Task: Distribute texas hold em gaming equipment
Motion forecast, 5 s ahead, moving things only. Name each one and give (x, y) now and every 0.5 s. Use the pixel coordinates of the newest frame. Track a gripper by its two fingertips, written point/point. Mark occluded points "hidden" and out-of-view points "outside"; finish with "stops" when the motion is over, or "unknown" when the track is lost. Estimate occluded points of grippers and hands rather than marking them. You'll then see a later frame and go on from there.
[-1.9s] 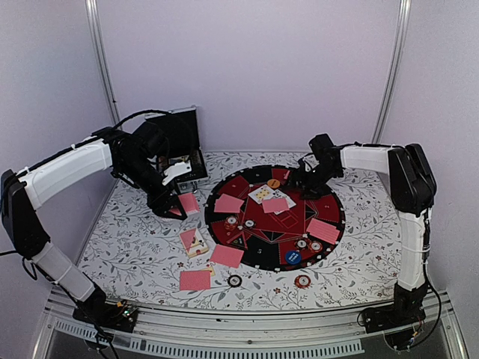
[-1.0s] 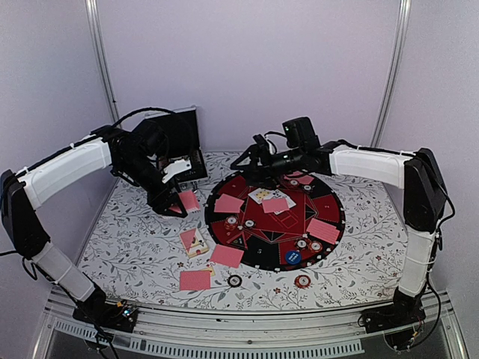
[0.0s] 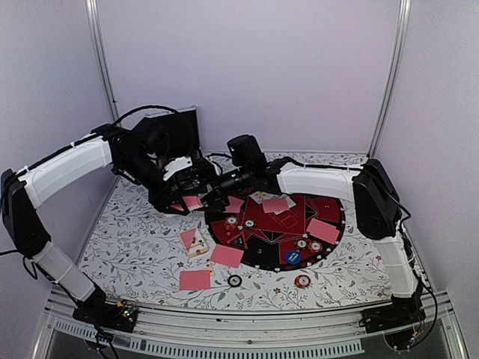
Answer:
robot's right gripper: (179, 194)/(194, 209) (174, 197)/(187, 214) (175, 197)/(187, 213) (179, 197)/(190, 210) (186, 194)/(196, 206) (193, 192)/(200, 203) (193, 192)/(204, 206) (180, 204)/(191, 216) (193, 195)/(201, 205) (200, 190)/(203, 195) (204, 189)/(206, 191)

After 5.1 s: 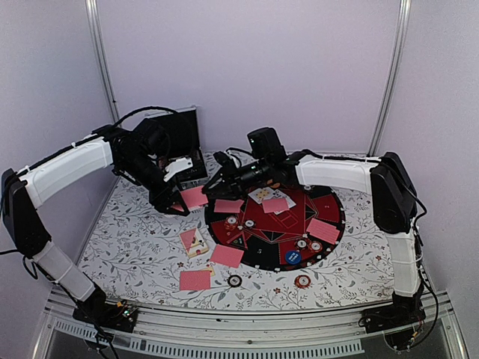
deck of red-backed cards: (186, 202) (186, 202) (186, 202) (187, 200) (186, 200) (182, 203) (160, 214) (157, 214) (159, 213) (162, 220) (166, 224)
red-backed playing card: (192, 197) (192, 197) (192, 196) (200, 189) (225, 186) (266, 196) (269, 207) (274, 206) stops
robot's left gripper: (184, 199)/(187, 213) (184, 199)/(187, 213) (184, 198)/(187, 213) (184, 197)/(187, 212) (183, 198)/(186, 212) (179, 201)/(182, 214) (156, 214)/(161, 225) (153, 213)/(159, 224) (155, 211)/(161, 222) (158, 220)/(165, 230) (162, 223)/(170, 234)
robot's right gripper: (204, 191)/(207, 196) (202, 192)/(205, 197) (204, 194)/(204, 194) (216, 184)/(216, 184) (240, 182)/(241, 182) (277, 193)/(277, 193) (278, 207)/(278, 207) (283, 207)/(287, 209) (280, 193)/(302, 201) (301, 183)/(324, 192) (309, 192)/(332, 203)

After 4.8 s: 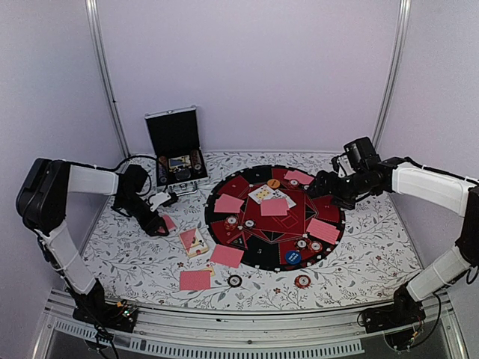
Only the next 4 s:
robot's left gripper: (160, 223)/(167, 234) (165, 223)/(172, 233) (159, 202)/(172, 219) (120, 162)/(141, 175) (110, 185)/(132, 190) (114, 189)/(136, 194) (119, 185)/(141, 191) stops
robot's right gripper: (308, 191)/(330, 202) (312, 192)/(335, 203) (318, 191)/(341, 203) (350, 171)/(375, 182) (376, 183)/(402, 192) (379, 188)/(406, 197) (370, 191)/(398, 195) (369, 178)/(394, 180) (367, 182)/(391, 184)

